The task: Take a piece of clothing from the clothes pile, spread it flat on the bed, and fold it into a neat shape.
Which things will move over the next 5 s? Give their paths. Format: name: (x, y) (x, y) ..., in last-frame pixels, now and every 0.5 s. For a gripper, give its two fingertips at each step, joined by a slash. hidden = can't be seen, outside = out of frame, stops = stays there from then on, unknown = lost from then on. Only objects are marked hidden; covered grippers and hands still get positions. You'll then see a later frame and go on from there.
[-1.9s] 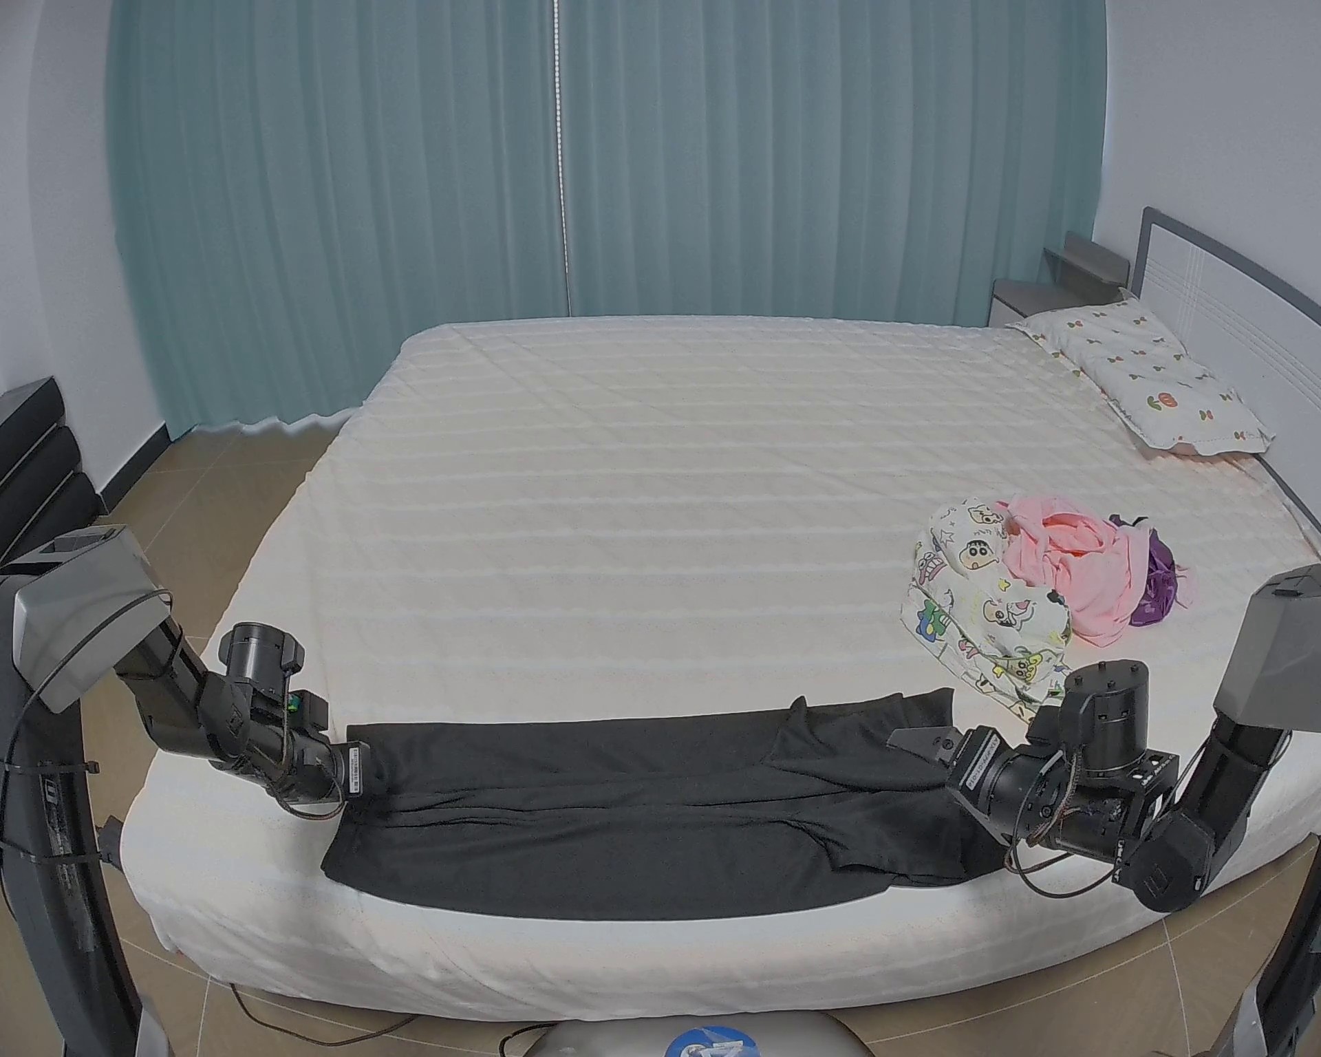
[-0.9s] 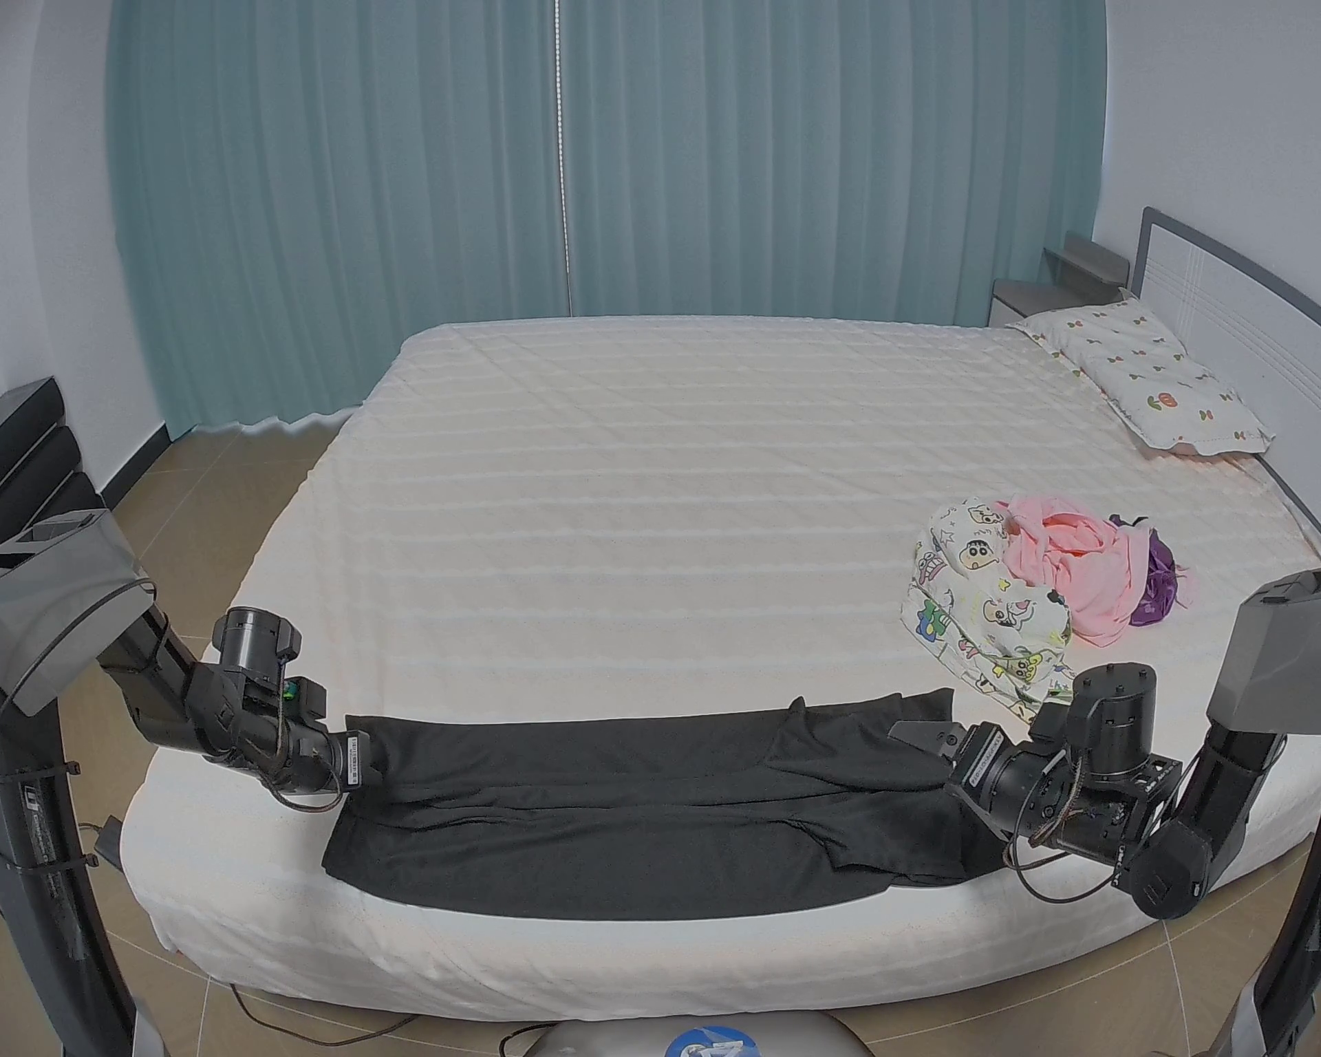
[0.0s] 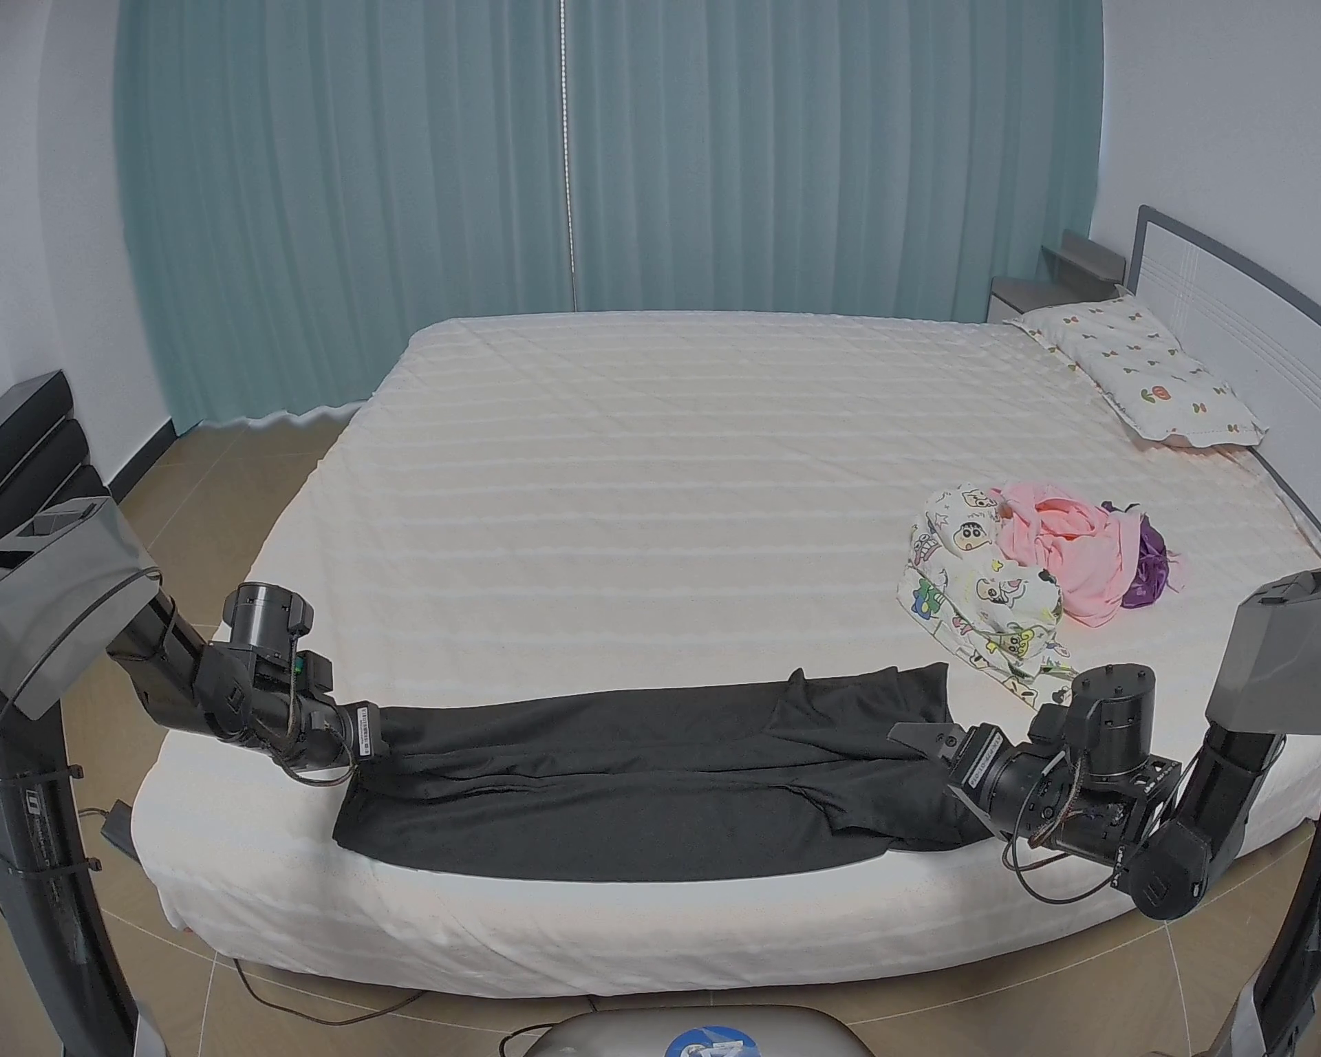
black garment: (665, 780) (634, 780) (604, 780) (556, 780) (526, 785) (521, 789) (526, 788) (566, 787) (656, 789) (736, 791) (742, 794)
robot's left gripper: (385, 751)/(391, 750) (415, 749)/(422, 748) (477, 734)/(485, 733) (544, 720)/(551, 719) (573, 706)/(600, 697) (563, 712)/(655, 663) (470, 738)/(545, 669) (397, 764)/(454, 687) (368, 768)/(416, 686) (354, 782)/(399, 699) (354, 783)/(398, 700)
robot's right gripper: (899, 726)/(949, 781) (899, 724)/(950, 779) (899, 723)/(950, 779) (898, 725)/(949, 780) (897, 727)/(949, 782) (896, 730)/(948, 785) (892, 732)/(944, 786) (861, 743)/(928, 778) (768, 722)/(859, 736) (717, 747)/(816, 742) (748, 767)/(813, 760)

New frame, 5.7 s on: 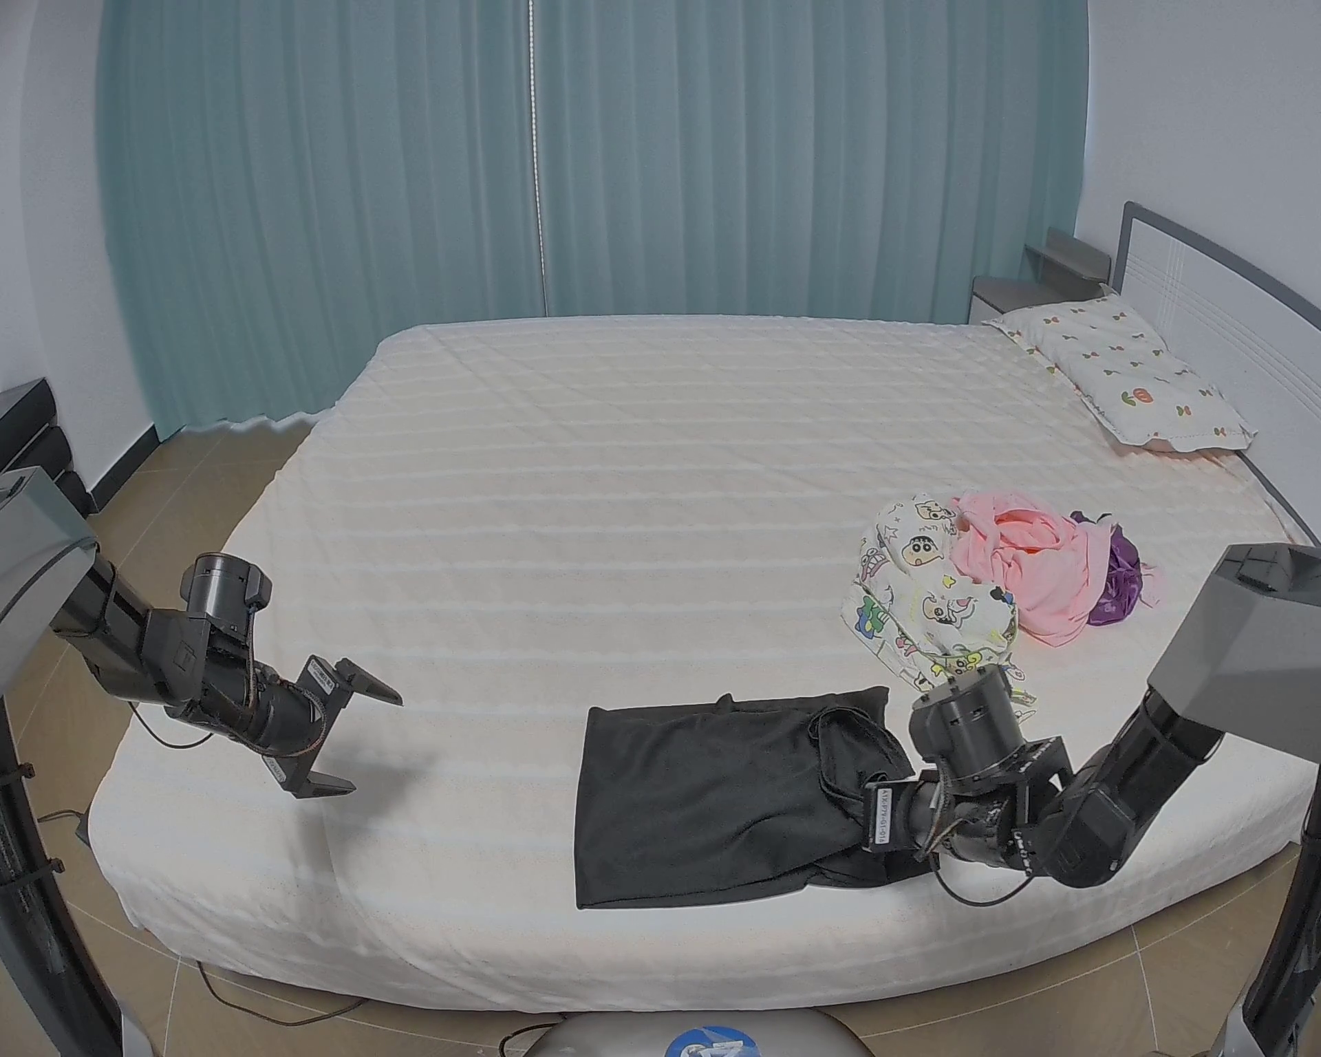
robot's right gripper: (887, 798)/(893, 798) (897, 838)/(967, 834) (870, 730)/(956, 740) (797, 708)/(882, 726) (800, 709)/(883, 740) (790, 694)/(869, 736) (849, 712)/(853, 714) (856, 692)/(862, 697) (865, 654)/(923, 705) (833, 705)/(915, 719) (876, 714)/(955, 726)

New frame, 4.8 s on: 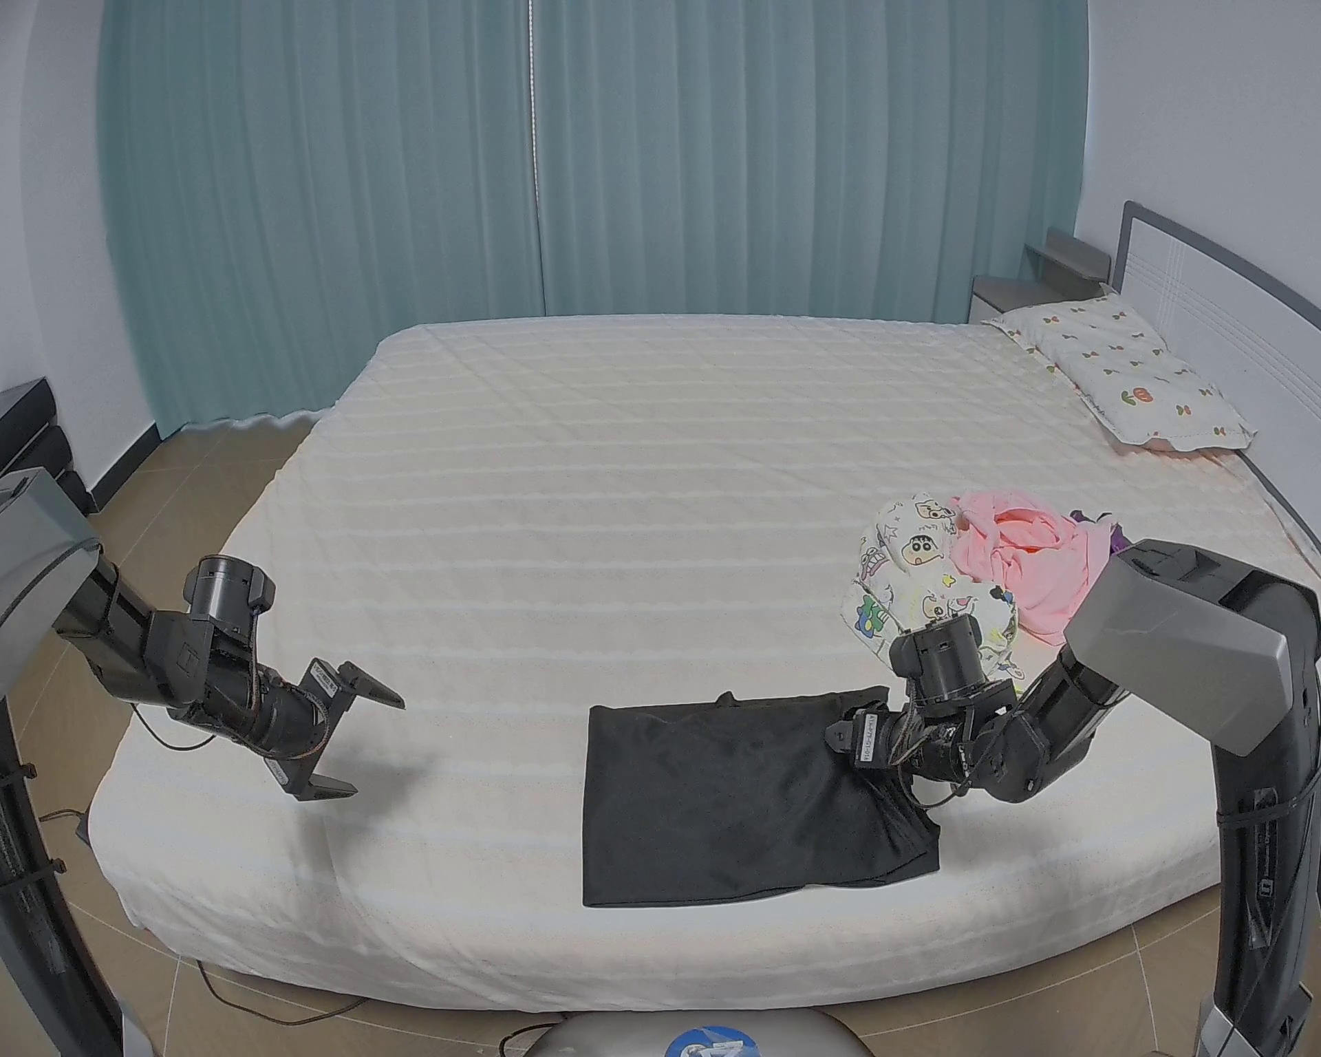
robot's right gripper: (843, 725)/(926, 732) (912, 704)/(985, 726) (909, 691)/(970, 724) (896, 771)/(955, 792) (929, 817)/(932, 818) (940, 827)/(943, 828) (912, 769)/(973, 791) (879, 688)/(937, 722) (891, 702)/(894, 704) (909, 686)/(912, 689) (893, 676)/(943, 718)

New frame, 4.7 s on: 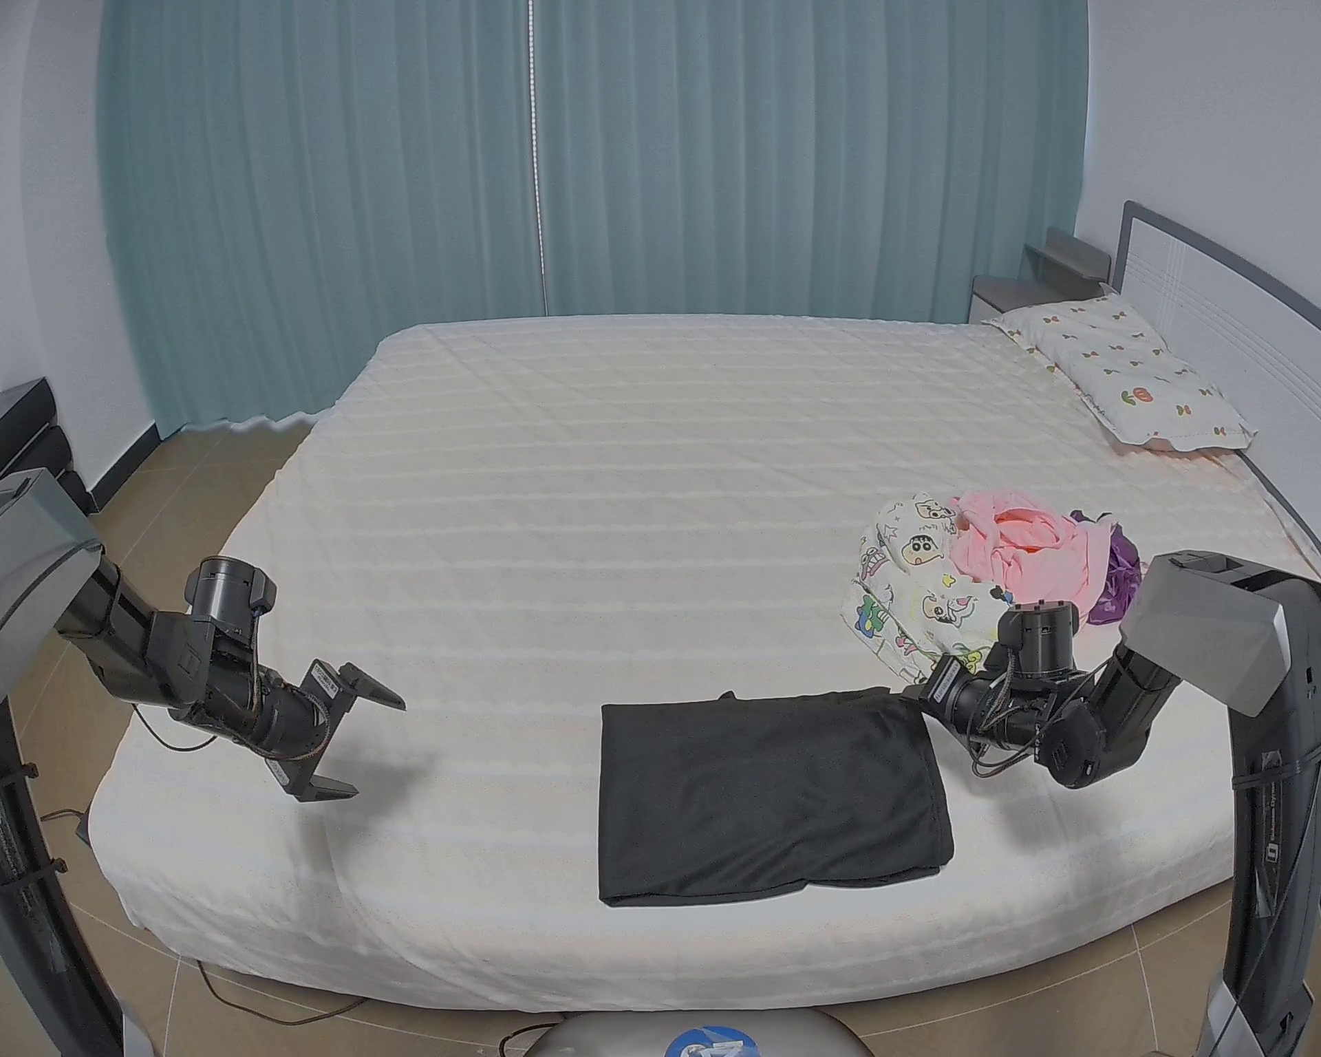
black garment: (770, 797) (770, 797) (769, 797) (768, 797) (805, 794) (845, 795) (859, 799) (866, 788) (871, 766) (879, 766) (888, 760)
robot's right gripper: (904, 683)/(918, 696) (884, 721)/(939, 743) (827, 768)/(886, 777) (841, 768)/(848, 770) (890, 758)/(895, 760) (935, 755)/(940, 758) (948, 756)/(952, 759) (948, 757)/(953, 760) (964, 736)/(969, 739) (970, 727)/(975, 731) (974, 708)/(979, 711)

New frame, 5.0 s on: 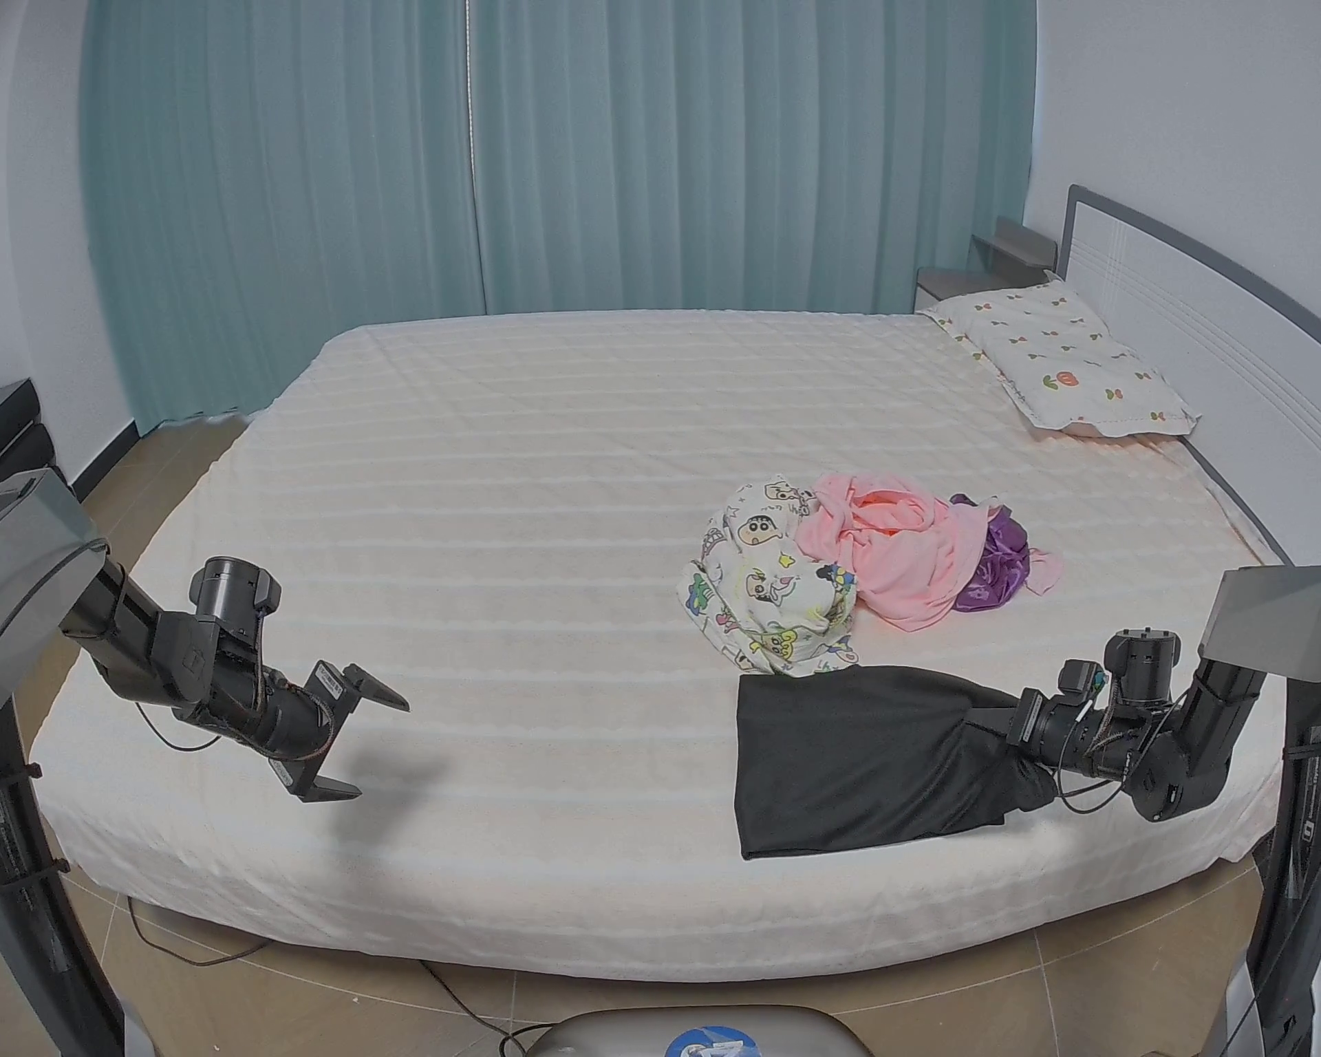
black garment: (888, 760) (842, 761) (797, 762) (710, 766) (704, 789) (704, 809) stops
robot's right gripper: (974, 708)/(979, 711) (966, 699)/(973, 705) (956, 684)/(996, 716) (930, 683)/(967, 727) (870, 704)/(913, 748) (835, 722)/(878, 759) (859, 716)/(861, 719) (855, 699)/(890, 732) (869, 782)/(920, 793) (861, 829)/(874, 830) (878, 844)/(886, 843)

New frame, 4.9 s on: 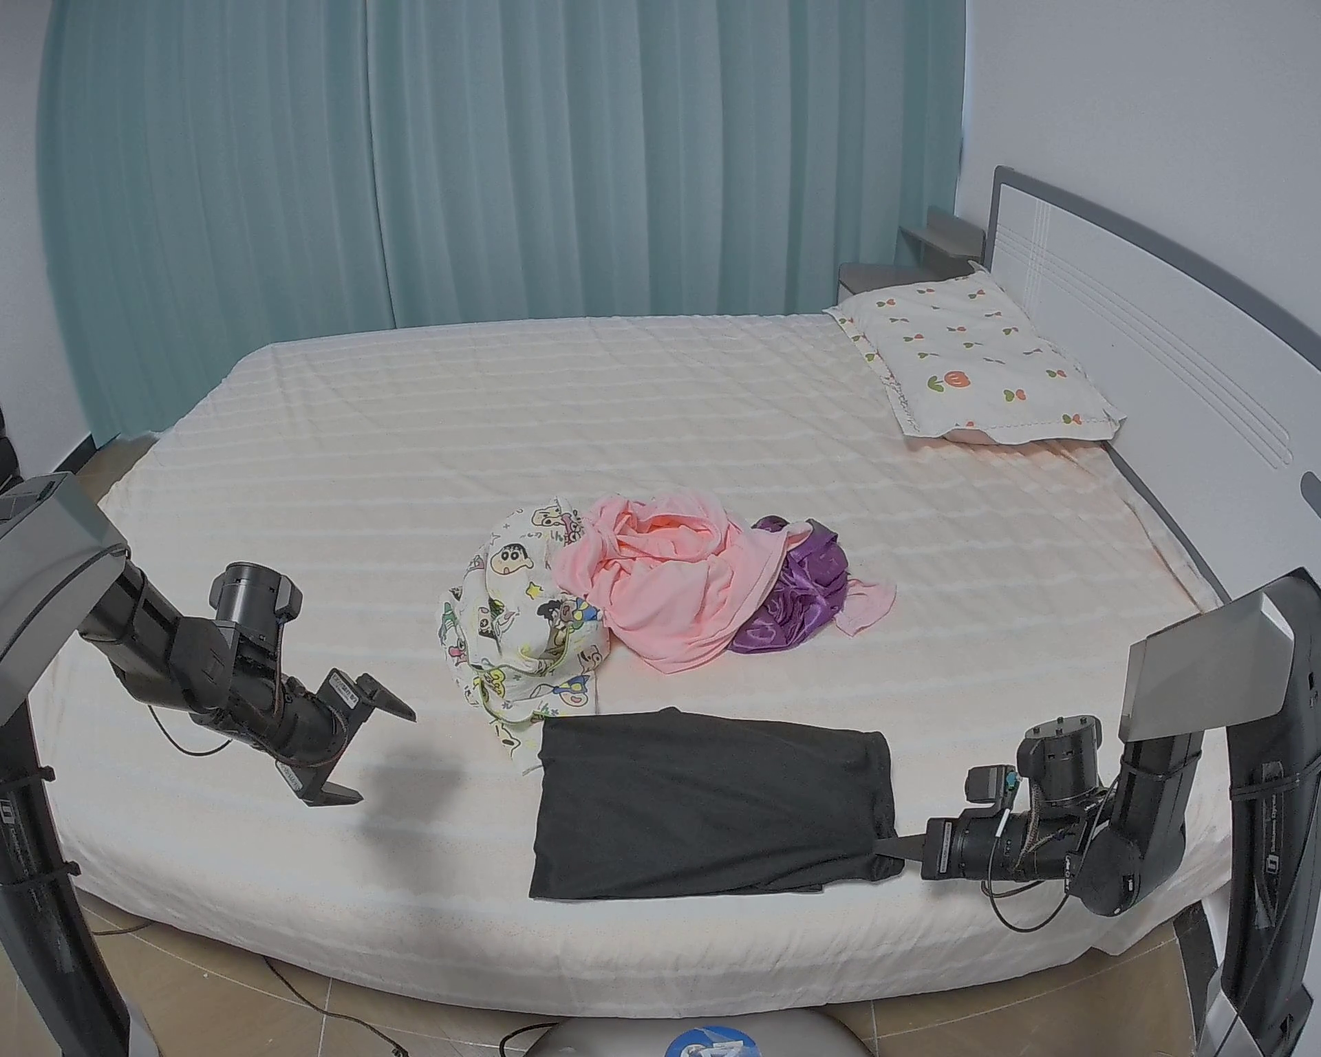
robot's left gripper: (361, 793)/(412, 716) (361, 793)/(412, 716) (361, 793)/(412, 716) (361, 793)/(412, 716) (365, 796)/(415, 718) (340, 748)/(391, 660) (220, 637)/(280, 545) (22, 657)/(87, 598) outside/(4, 699) outside/(40, 793) outside/(48, 846)
robot's right gripper: (879, 841)/(882, 841) (869, 791)/(927, 793) (797, 688)/(852, 720) (772, 705)/(825, 737) (823, 638)/(871, 676) (958, 587)/(1005, 634) (1094, 601)/(1140, 641) (1193, 780)/(1232, 754) (1228, 931)/(1271, 838) (1250, 932)/(1305, 842) (1192, 976)/(1273, 879)

